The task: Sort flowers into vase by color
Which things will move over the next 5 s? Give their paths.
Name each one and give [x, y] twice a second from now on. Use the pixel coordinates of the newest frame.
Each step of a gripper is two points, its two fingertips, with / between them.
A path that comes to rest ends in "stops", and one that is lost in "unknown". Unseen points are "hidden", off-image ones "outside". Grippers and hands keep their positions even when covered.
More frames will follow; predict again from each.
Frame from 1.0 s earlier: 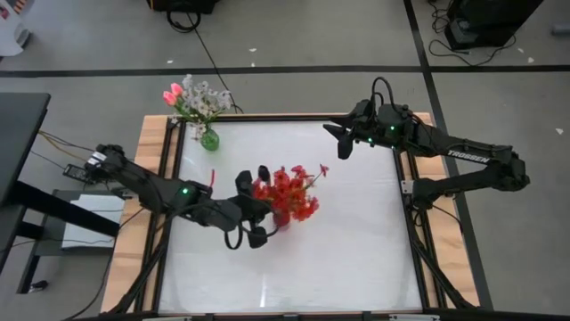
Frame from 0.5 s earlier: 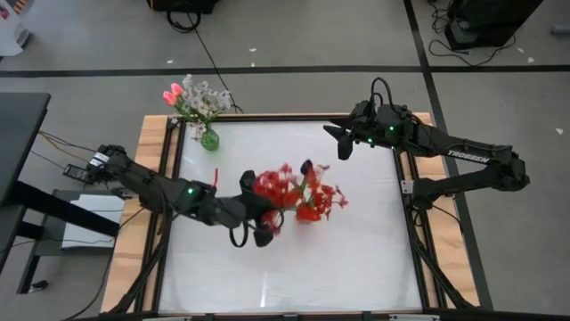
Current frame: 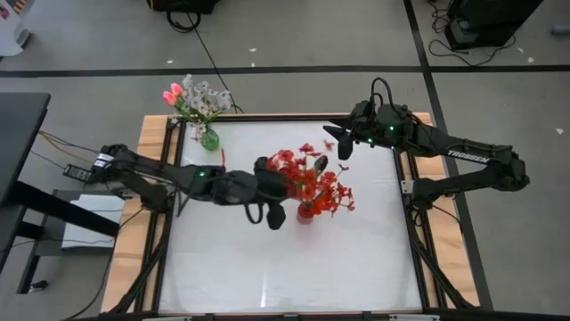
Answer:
red flower bunch: [308, 181] [314, 189] [314, 191] [312, 191] [311, 191] [300, 194] [287, 198] [281, 200] stops
red glass vase: [305, 213] [306, 215] [305, 218] [305, 218] [305, 218] [298, 214] [289, 210] stops
robot's left gripper: [297, 188]/[297, 190] [304, 199]/[304, 201] [295, 195]/[298, 205] [261, 177]/[266, 195] [239, 182]/[246, 195] [234, 184]/[240, 197] [231, 180]/[238, 191] [224, 172]/[224, 173] [228, 178]/[228, 178] [217, 182]/[217, 182] [219, 184]/[219, 184]
robot's right gripper: [324, 127]/[329, 120] [324, 128]/[328, 121] [327, 130]/[333, 123] [341, 173]/[344, 166] [326, 209]/[326, 201] [310, 218]/[310, 209] [299, 219]/[299, 210] [321, 198]/[321, 196] [354, 173]/[353, 173] [375, 162]/[375, 162] [374, 167]/[374, 167]

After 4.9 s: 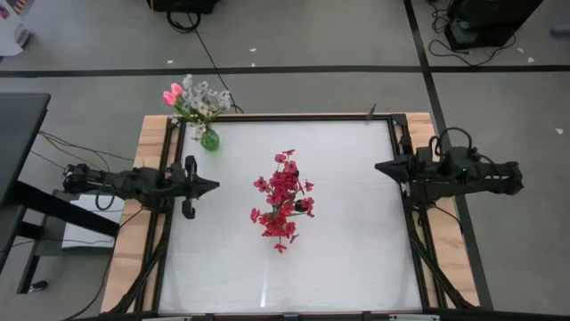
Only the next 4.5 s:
robot's right gripper: [375, 166]/[375, 166] [367, 176]/[367, 176] [359, 181]/[359, 181] stops

